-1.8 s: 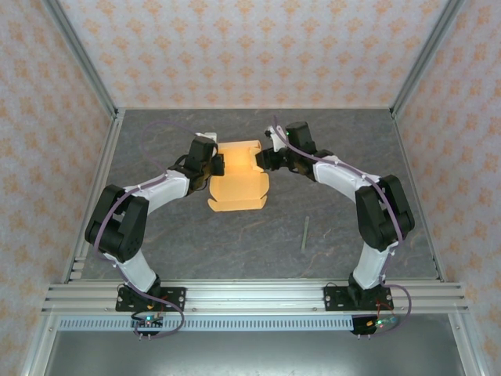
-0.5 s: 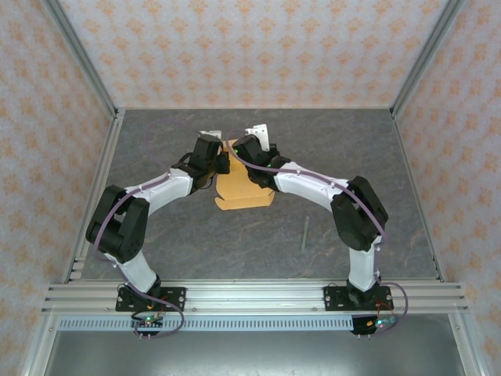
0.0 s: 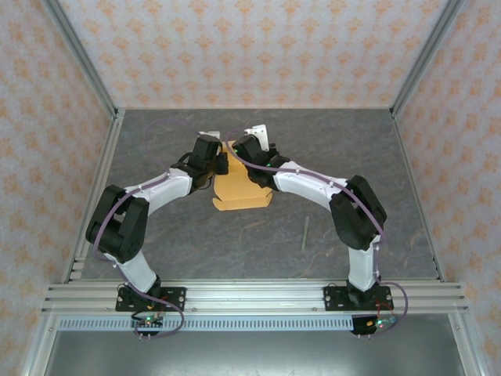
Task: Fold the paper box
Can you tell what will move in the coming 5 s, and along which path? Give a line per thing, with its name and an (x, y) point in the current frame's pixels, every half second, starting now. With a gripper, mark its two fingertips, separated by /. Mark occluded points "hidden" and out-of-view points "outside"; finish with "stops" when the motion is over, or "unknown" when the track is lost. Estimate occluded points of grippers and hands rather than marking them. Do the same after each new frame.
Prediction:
orange paper box: (243, 175) (240, 175) (232, 179) (221, 200) (223, 205) (225, 204) (225, 202) (221, 203) (215, 206) (217, 204) (222, 202)
robot's left gripper: (221, 158)/(222, 158) (219, 157)/(220, 157) (213, 160)/(214, 160) (208, 187)/(209, 187) (214, 194)/(215, 195) (222, 179)/(230, 188) (224, 146)/(238, 157) (173, 159)/(193, 159) (148, 170)/(171, 165) (149, 173)/(172, 168) (154, 174)/(176, 170)
robot's right gripper: (262, 148)/(270, 147) (252, 156)/(269, 153) (253, 160)/(274, 156) (279, 177)/(300, 175) (283, 186)/(304, 184) (278, 191)/(297, 188) (253, 202)/(266, 203) (227, 221)/(237, 221) (230, 189)/(245, 187) (228, 192)/(242, 187) (240, 187)/(253, 185)

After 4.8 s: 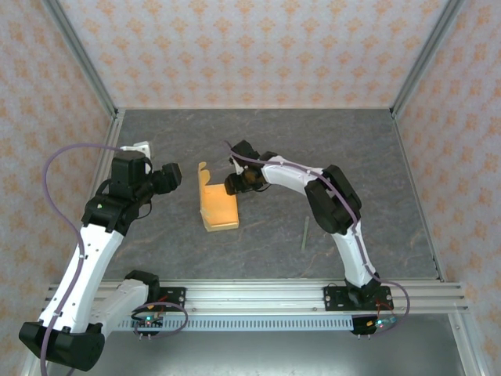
orange paper box: (218, 204) (229, 199) (241, 193) (247, 190) stops
gray-green pen: (305, 233) (305, 233) (305, 233) (305, 233) (303, 231) (289, 220) (259, 201) (247, 195) (246, 196) stops
robot's left gripper: (151, 173)/(174, 169) (160, 178)/(181, 174) (174, 186)/(193, 182) (185, 192)/(204, 190) (186, 192)/(205, 190) (187, 190)/(206, 188) (186, 189)/(205, 187) (185, 188)/(204, 186) (185, 189)/(204, 187) (185, 193)/(204, 191) (181, 193)/(201, 190)
robot's right gripper: (231, 190)/(244, 186) (263, 187)/(278, 188) (266, 197)/(282, 199) (303, 223)/(315, 225) (305, 226)/(310, 227) (285, 204)/(287, 205) (251, 185)/(253, 186) (249, 188)/(252, 190) (250, 184)/(260, 188) (277, 176)/(289, 181) (267, 182)/(274, 185)

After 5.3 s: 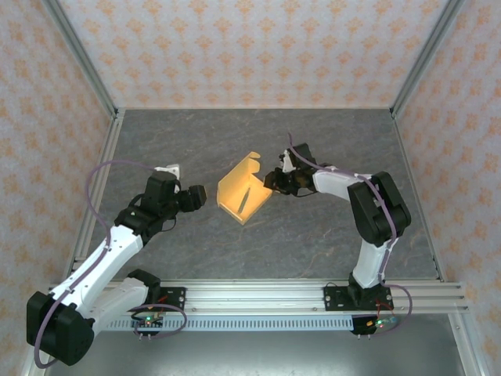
orange paper box: (243, 191) (228, 195) (227, 196) (226, 196) (226, 196) (228, 196) (236, 191) (252, 179) (258, 172) stops
gray-green pen: (244, 201) (236, 211) (233, 213) (232, 213) (232, 213) (232, 213) (240, 209) (258, 198) (258, 186) (256, 177) (256, 177)
robot's left gripper: (181, 193)/(201, 191) (174, 195)/(195, 191) (177, 201)/(198, 199) (179, 192)/(200, 193) (180, 192)/(200, 193) (180, 193)/(200, 194) (180, 193)/(199, 193) (182, 192)/(201, 192) (188, 188)/(206, 188) (211, 164)/(226, 168) (223, 160)/(236, 165)
robot's right gripper: (265, 185)/(270, 187) (253, 199)/(259, 201) (255, 187)/(267, 185) (249, 182)/(258, 177) (248, 184)/(252, 181) (250, 183)/(252, 181) (260, 178)/(260, 178) (277, 169)/(277, 169) (283, 164)/(283, 164) stops

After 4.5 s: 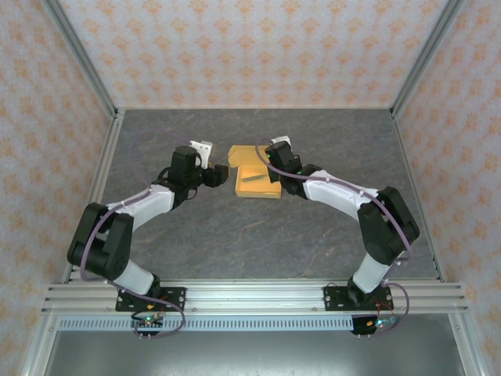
robot's left gripper: (210, 165)/(226, 168) (223, 161)/(236, 166) (233, 156)/(239, 159) (237, 159)/(238, 159) (240, 158)/(240, 158) (239, 158)/(239, 158) (237, 157)/(237, 157) (236, 160)/(236, 160) (235, 165)/(235, 165) (235, 169)/(235, 169) (234, 171)/(234, 171)

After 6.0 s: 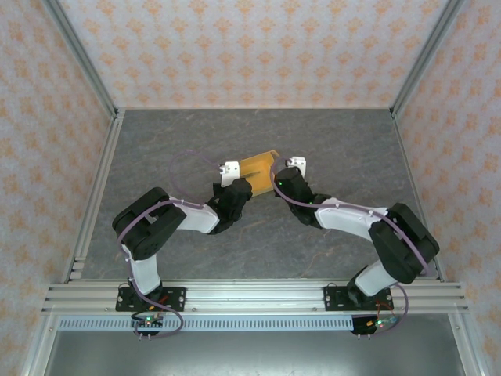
robot's right gripper: (280, 176)/(289, 177) (275, 166)/(285, 164) (271, 166)/(280, 161) (271, 162)/(272, 162) (272, 168)/(272, 168) (273, 171)/(273, 171) (273, 171)/(273, 171) (271, 174)/(271, 174) (271, 175)/(273, 174) (272, 175)/(281, 173) (276, 156)/(290, 154)

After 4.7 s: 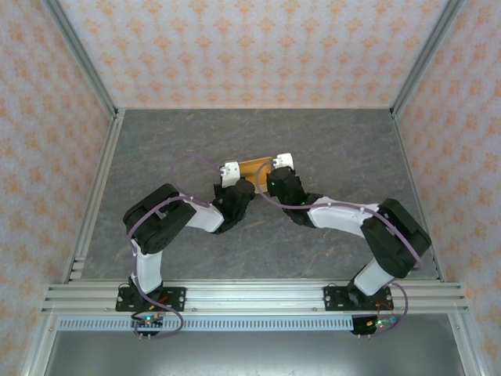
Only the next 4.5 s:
robot's left gripper: (226, 172)/(226, 172) (226, 172)/(226, 172) (226, 172)/(226, 172) (226, 174)/(227, 174) (220, 181)/(228, 181) (213, 186)/(224, 187) (202, 186)/(217, 188) (206, 160)/(220, 159) (220, 171)/(229, 170) (221, 177)/(229, 176)
robot's right gripper: (273, 173)/(284, 171) (277, 135)/(294, 136) (260, 148)/(276, 151) (261, 158)/(277, 160) (264, 167)/(280, 169) (264, 167)/(279, 169) (264, 167)/(279, 169) (263, 166)/(278, 168) (263, 168)/(278, 170) (263, 172)/(277, 174)

